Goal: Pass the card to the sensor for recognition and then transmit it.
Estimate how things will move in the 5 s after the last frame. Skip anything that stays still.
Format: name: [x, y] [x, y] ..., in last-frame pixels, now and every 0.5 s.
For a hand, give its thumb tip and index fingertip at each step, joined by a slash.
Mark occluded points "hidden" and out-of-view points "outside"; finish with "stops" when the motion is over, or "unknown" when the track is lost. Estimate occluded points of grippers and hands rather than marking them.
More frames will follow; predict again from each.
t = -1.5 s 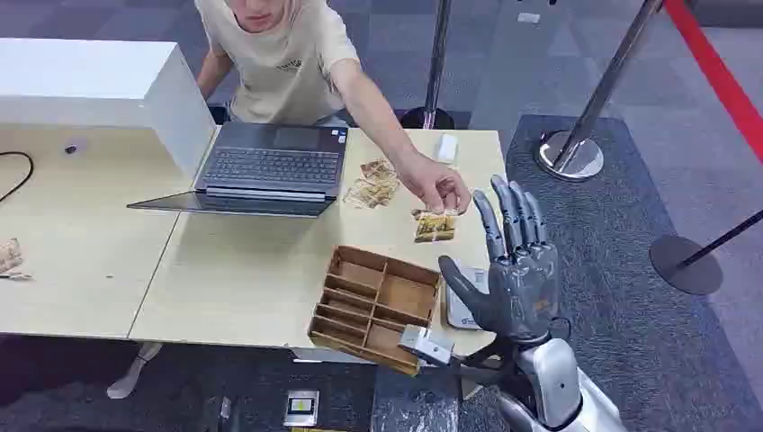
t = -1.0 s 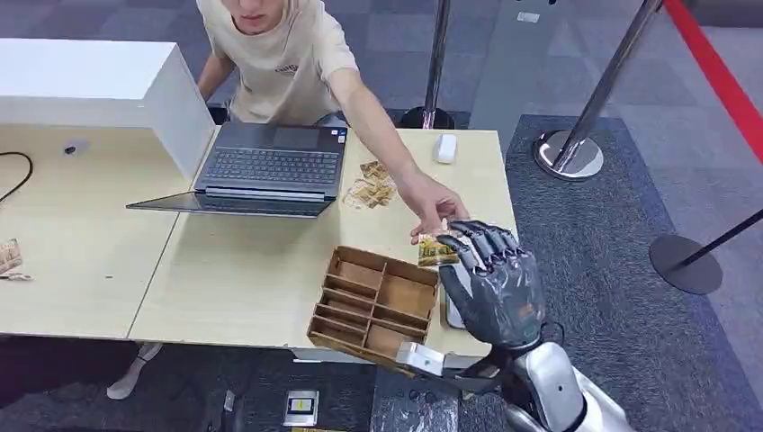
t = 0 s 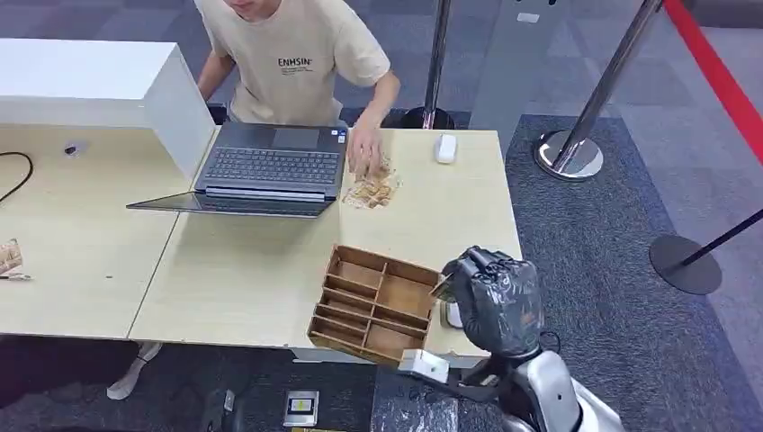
yellow picture card: [448, 284] [460, 284] [472, 283] [484, 283] hidden hidden [479, 294] [477, 227] [473, 116] [468, 109] [462, 103]
tan patterned card: [374, 192] [375, 189] [375, 187] [376, 184] [367, 241] [365, 243] [368, 208] [371, 199] [373, 205] stops
tan patterned card: [360, 193] [357, 190] [354, 187] [351, 184] [351, 184] [350, 185] [350, 188] [347, 189] stops
right robot hand: [451, 283]/[446, 270] [465, 282]/[461, 267] [479, 280]/[477, 264] [494, 279]/[492, 261] [492, 289]/[492, 267] [490, 293]/[492, 268] [487, 292]/[492, 264] [486, 225]/[487, 197] [486, 115]/[479, 87] [477, 111]/[473, 79] [468, 107]/[467, 70]
human hand on the left: [353, 168]/[360, 179] [364, 166]/[372, 174] [375, 163]/[384, 169] [386, 161]/[396, 165] [369, 222]/[380, 227] [362, 223]/[372, 231] [361, 182]/[371, 196] [351, 160]/[360, 173] [336, 150]/[343, 158] [366, 143]/[379, 151] [396, 135]/[414, 145]

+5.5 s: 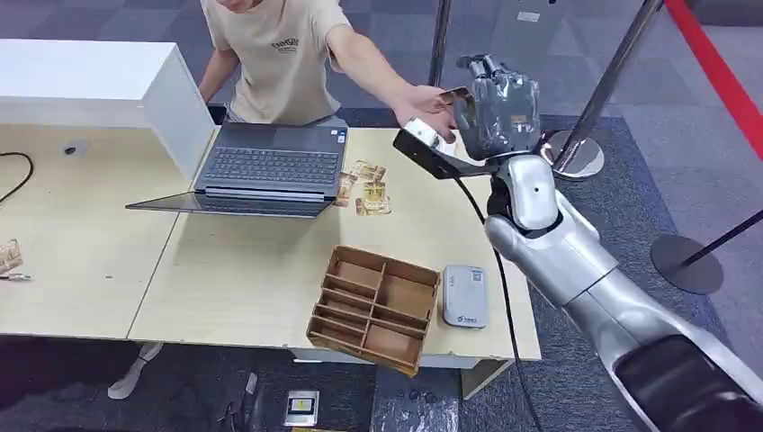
yellow picture card: [457, 97] [415, 131] [374, 166] [374, 161] [373, 156] hidden hidden [409, 300] stops
right robot hand: [459, 104]/[460, 62] [482, 171]/[491, 105] [505, 239]/[521, 148] [488, 237]/[515, 171] [474, 236]/[512, 188] [475, 240]/[522, 177] [477, 243]/[532, 166] [483, 244]/[539, 165] [488, 245]/[543, 160] [472, 268]/[519, 181] [442, 305]/[479, 221]
human hand on the left: [426, 128]/[449, 138] [398, 141]/[411, 152] [370, 154]/[373, 165] [368, 153]/[375, 160] [367, 167]/[379, 172] [373, 240]/[388, 250] [378, 313]/[397, 328] [391, 290]/[405, 308] [384, 227]/[393, 244] [369, 187]/[378, 202] [359, 181]/[369, 194]

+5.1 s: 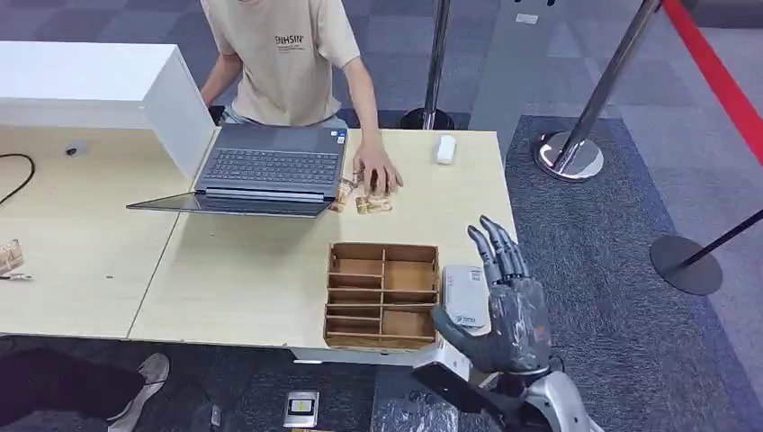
tan patterned card: [374, 204] [383, 200] [389, 197] stops
tan patterned card: [341, 196] [351, 199] [358, 200] [361, 198] stops
right robot hand: [436, 313]/[471, 229] [416, 328]/[436, 246] [405, 333]/[414, 263] [409, 323]/[414, 278] [412, 313]/[413, 293] [412, 313]/[412, 287] [411, 316]/[412, 277] [410, 318]/[411, 266] [416, 307]/[415, 294] [412, 304]/[412, 294] [422, 302]/[420, 285]

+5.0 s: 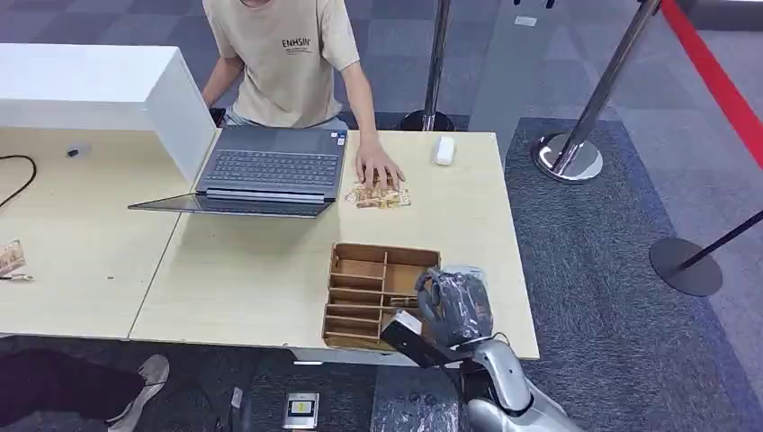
right robot hand: [422, 302]/[420, 285] [417, 293]/[423, 256] [408, 285]/[427, 211] [408, 294]/[428, 218] [412, 283]/[417, 240] [412, 293]/[418, 252] [413, 299]/[420, 264] [414, 306]/[424, 255] [414, 302]/[418, 267] [415, 302]/[416, 280] [416, 302]/[416, 289]

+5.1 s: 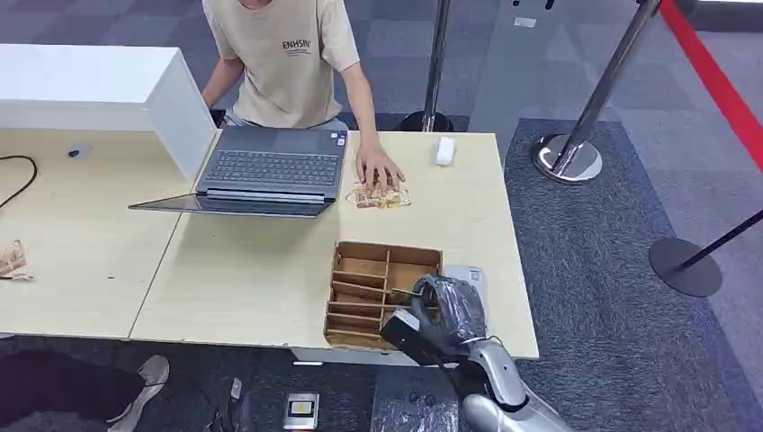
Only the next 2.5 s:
yellow picture card: [408, 295] [396, 263] [385, 209] [378, 143] [356, 125] [325, 132]
right robot hand: [416, 302]/[416, 290] [414, 271]/[412, 259] [410, 218]/[407, 205] [398, 156]/[395, 137] [381, 169]/[375, 108] [380, 175]/[398, 113]
human hand on the left: [360, 179]/[370, 190] [363, 168]/[373, 174] [372, 156]/[367, 167] [387, 130]/[357, 158] [375, 109]/[336, 142] [322, 121]/[310, 136]

